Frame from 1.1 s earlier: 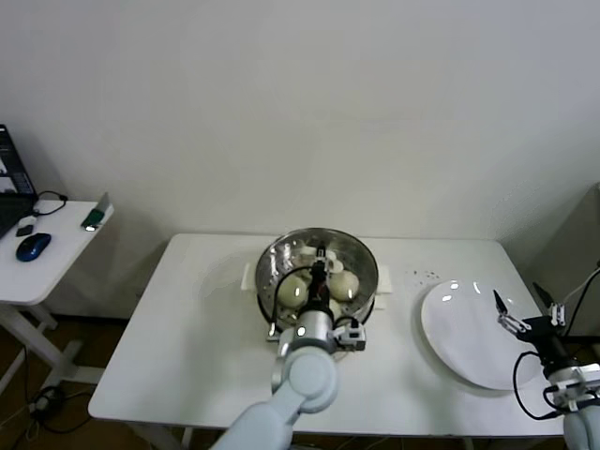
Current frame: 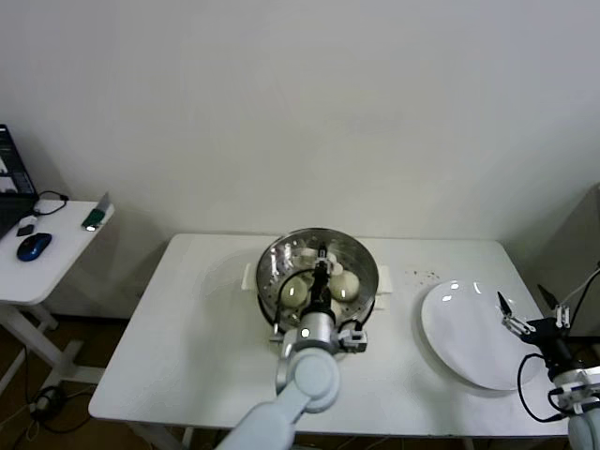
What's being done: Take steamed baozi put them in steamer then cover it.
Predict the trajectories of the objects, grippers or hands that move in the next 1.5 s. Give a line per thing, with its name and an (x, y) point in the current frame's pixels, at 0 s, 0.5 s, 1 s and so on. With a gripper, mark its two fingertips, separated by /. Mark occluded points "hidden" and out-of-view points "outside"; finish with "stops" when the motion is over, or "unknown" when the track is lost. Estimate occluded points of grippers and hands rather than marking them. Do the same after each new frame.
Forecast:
robot's left gripper: (324, 244)/(324, 247) (313, 239)/(314, 257) (281, 238)/(294, 268) (216, 235)/(253, 259)
robot's right gripper: (541, 287)/(499, 293) (541, 289)/(499, 295) (536, 292)/(495, 298) (517, 297)/(478, 303)

